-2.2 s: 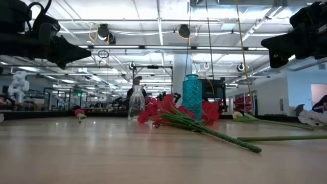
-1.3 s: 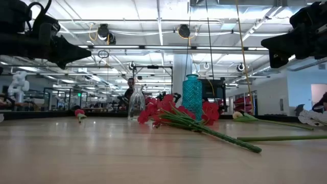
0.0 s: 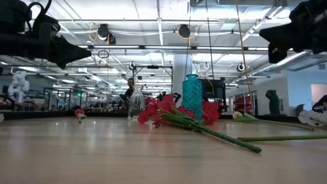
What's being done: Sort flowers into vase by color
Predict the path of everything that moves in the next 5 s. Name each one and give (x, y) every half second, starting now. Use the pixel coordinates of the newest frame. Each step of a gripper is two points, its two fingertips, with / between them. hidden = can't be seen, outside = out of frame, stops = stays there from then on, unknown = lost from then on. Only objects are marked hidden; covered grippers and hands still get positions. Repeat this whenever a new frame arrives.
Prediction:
red flower bunch: (207, 114) (207, 114) (207, 114) (207, 114) (208, 114) (208, 114) (208, 94) (210, 51) (196, 16) (186, 15) (189, 27)
robot's right gripper: (258, 33)/(258, 33) (220, 37)/(220, 37) (202, 61)/(202, 61) (204, 85)/(207, 86) (199, 107)/(212, 109) (204, 122)/(212, 123) (201, 99)/(202, 99) (207, 43)/(207, 43) (189, 11)/(189, 11) (182, 12)/(182, 12) (185, 24)/(185, 24)

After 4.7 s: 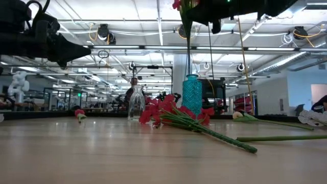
red flower bunch: (187, 20) (191, 32) (192, 38) (189, 49) (190, 51) (192, 53) (192, 54) (191, 57) (191, 61) stops
robot's left gripper: (90, 52)/(90, 51) (88, 40)/(88, 40) (89, 31)/(89, 31) (86, 30)/(86, 29) (86, 38)/(86, 38) (86, 38)/(86, 38) (86, 38)/(86, 37) (85, 37)/(85, 37) (97, 47)/(97, 47) (69, 42)/(69, 42) outside
robot's right gripper: (184, 17)/(184, 18) (187, 28)/(187, 28) (188, 33)/(188, 33) (183, 45)/(184, 46) (184, 47)/(185, 48) (190, 46)/(192, 50) (205, 34)/(207, 39) (233, 47)/(233, 48) (254, 71)/(254, 71) (258, 74)/(258, 74) (254, 71)/(254, 71)

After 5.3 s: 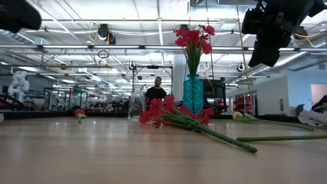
white flower bunch: (1, 118) (3, 118) (9, 115) (10, 114) (17, 114) (36, 110) (77, 47) (94, 7) (98, 6) (124, 11) (142, 21)
robot's left gripper: outside outside outside outside outside outside (82, 40)/(83, 40) (93, 2)/(93, 2) (101, 4)/(102, 4) (128, 13)/(128, 13) (145, 20)/(145, 20)
robot's right gripper: (249, 66)/(249, 66) (246, 63)/(246, 63) (246, 63)/(246, 63) (246, 63)/(246, 63) (246, 63)/(246, 63) (242, 60)/(242, 60) (240, 58)/(240, 58) (238, 57)/(238, 57) (230, 54)/(230, 55) (227, 53)/(227, 54) (230, 56)/(230, 56)

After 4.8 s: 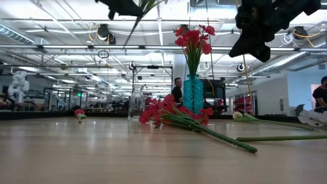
white flower bunch: (143, 11) (140, 37) (141, 42) (142, 47) (143, 53) (144, 59) (144, 66) stops
robot's left gripper: (143, 15)/(143, 15) (142, 37)/(142, 37) (147, 41)/(147, 40) (145, 52)/(145, 51) (144, 54)/(145, 52) (145, 55)/(145, 53) (142, 65)/(143, 62) (138, 67)/(138, 61) (116, 66)/(118, 57) (94, 73)/(101, 63) (91, 62)/(97, 54)
robot's right gripper: (230, 56)/(230, 56) (230, 56)/(230, 56) (230, 56)/(230, 56) (230, 56)/(230, 56) (230, 56)/(230, 56) (229, 56)/(229, 56) (228, 56)/(229, 56) (229, 56)/(229, 56) (240, 71)/(240, 71) (244, 78)/(244, 78) (245, 89)/(248, 90)

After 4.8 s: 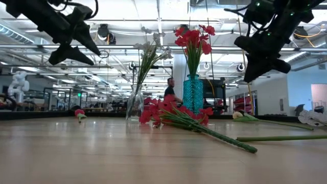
peach tulip: (265, 121) (265, 121) (265, 121) (268, 107) (273, 83) hidden hidden (162, 4) (133, 7) (131, 8) (134, 9)
white flower bunch: (315, 119) (315, 119) (315, 119) (315, 113) (315, 103) (314, 110) (313, 116) stops
robot's left gripper: (93, 63)/(100, 54) (88, 67)/(94, 59) (87, 69)/(94, 62) (88, 69)/(94, 62) (94, 64)/(99, 56) (110, 49)/(114, 40) (120, 27)/(122, 17) (125, 1)/outside outside outside outside
robot's right gripper: (245, 82)/(246, 83) (253, 104)/(258, 105) (258, 122)/(266, 122) (263, 123)/(264, 123) (264, 84)/(264, 84) (231, 23)/(231, 24) outside outside outside outside outside

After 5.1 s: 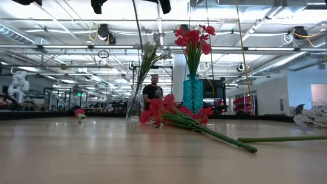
peach tulip: (135, 9) (132, 10) (131, 11) (130, 15) (129, 26) (135, 40) (136, 50) (133, 58) (130, 65) (128, 67) (128, 70)
robot's left gripper: outside outside outside outside (131, 11)/(132, 11) (139, 25)/(139, 25) (142, 43)/(142, 43) (140, 47)/(142, 46) (139, 49)/(142, 45) (126, 41)/(128, 37) (105, 54)/(108, 50)
robot's right gripper: outside outside (127, 0)/(127, 0) (144, 17)/(148, 23) (192, 10)/(194, 13) outside (226, 20)/(227, 20) (212, 61)/(213, 62) (199, 55)/(209, 65) (192, 45)/(202, 55) (188, 68)/(199, 73)

